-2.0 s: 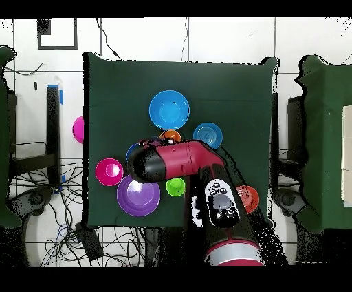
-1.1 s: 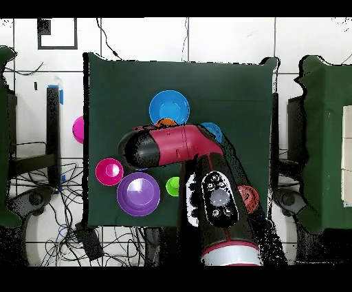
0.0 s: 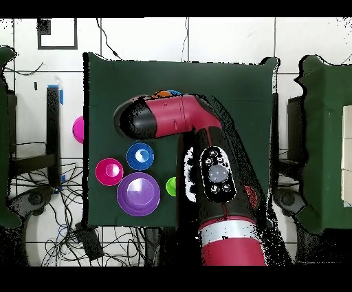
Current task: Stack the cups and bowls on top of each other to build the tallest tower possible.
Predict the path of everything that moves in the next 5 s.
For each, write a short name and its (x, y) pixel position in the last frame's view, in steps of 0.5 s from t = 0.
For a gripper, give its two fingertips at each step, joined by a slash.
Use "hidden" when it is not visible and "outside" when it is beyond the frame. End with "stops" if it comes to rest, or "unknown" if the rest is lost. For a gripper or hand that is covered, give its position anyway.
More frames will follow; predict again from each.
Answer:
small orange cup: (162, 103) (162, 105) (164, 109) (170, 107) (174, 108) (174, 109) (173, 112) (172, 112) (166, 111) stops
gripper: (154, 101)/(154, 101) (153, 104)/(153, 104) (155, 108)/(155, 108) (161, 106)/(161, 106) (166, 107)/(166, 107) (165, 109)/(165, 109) (164, 112)/(164, 112) (163, 112)/(163, 112) (158, 114)/(164, 113) (154, 116)/(164, 114) (155, 116)/(166, 114)

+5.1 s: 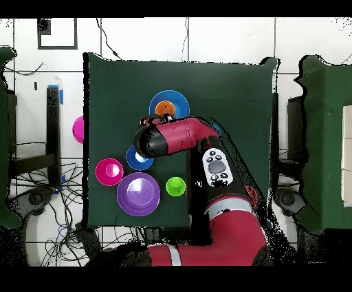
gripper: (155, 116)/(166, 114) (161, 117)/(172, 115) (176, 117)/(188, 116) (174, 119)/(185, 118) (167, 124)/(178, 123) (157, 133)/(168, 131) (144, 139)/(155, 138) (128, 140)/(140, 139) (119, 144)/(130, 144) (120, 147)/(131, 148) (122, 150)/(132, 151)

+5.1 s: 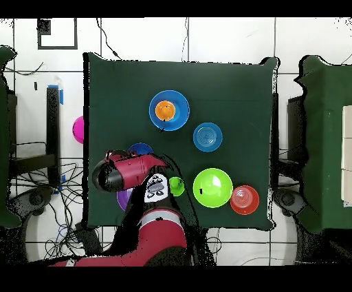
gripper: (122, 150)/(132, 151) (122, 155)/(133, 156) (115, 150)/(126, 152) (100, 153)/(111, 156) (91, 159)/(102, 163) (99, 160)/(108, 165) (106, 158)/(115, 163) (105, 158)/(114, 163) (103, 159)/(112, 164) (100, 155)/(109, 160) (98, 147)/(107, 153)

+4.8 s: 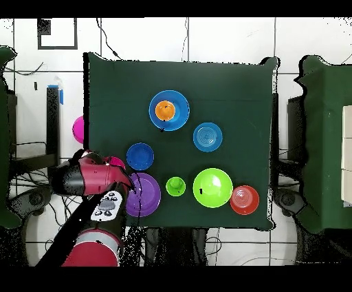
gripper: (99, 151)/(109, 156) (95, 145)/(105, 150) (96, 147)/(106, 152) (98, 151)/(107, 156) (103, 149)/(112, 154) (108, 149)/(117, 155) (113, 151)/(121, 156) (113, 151)/(122, 157) (109, 151)/(118, 157) (99, 153)/(109, 158) (99, 151)/(109, 157)

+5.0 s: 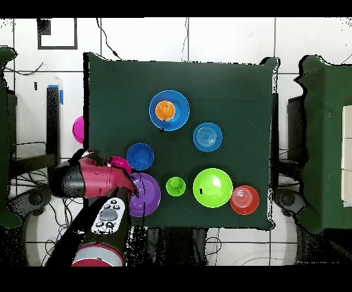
gripper: (101, 151)/(110, 156) (109, 149)/(118, 155) (110, 152)/(119, 158) (104, 157)/(113, 163) (96, 160)/(104, 166) (97, 161)/(98, 162) (97, 161)/(99, 162) (100, 162)/(101, 162) (106, 166)/(106, 166) (109, 167)/(109, 167) (110, 165)/(110, 165)

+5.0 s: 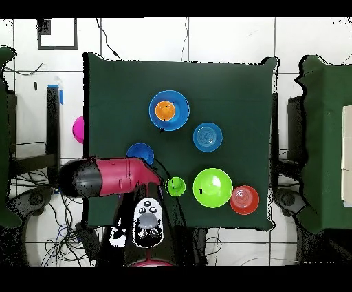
small pink bowl: hidden (129, 163) (143, 147) (158, 128) (168, 112) (168, 103) (172, 102) (178, 104) (178, 106) (176, 109) (173, 110)
gripper: (109, 166)/(109, 166) (117, 154)/(117, 154) (131, 137)/(131, 137) (143, 122)/(143, 122) (151, 107)/(151, 107) (152, 100)/(152, 100) (157, 101)/(157, 101) (164, 103)/(164, 103) (163, 105)/(163, 105) (161, 108)/(161, 108) (159, 107)/(159, 107)

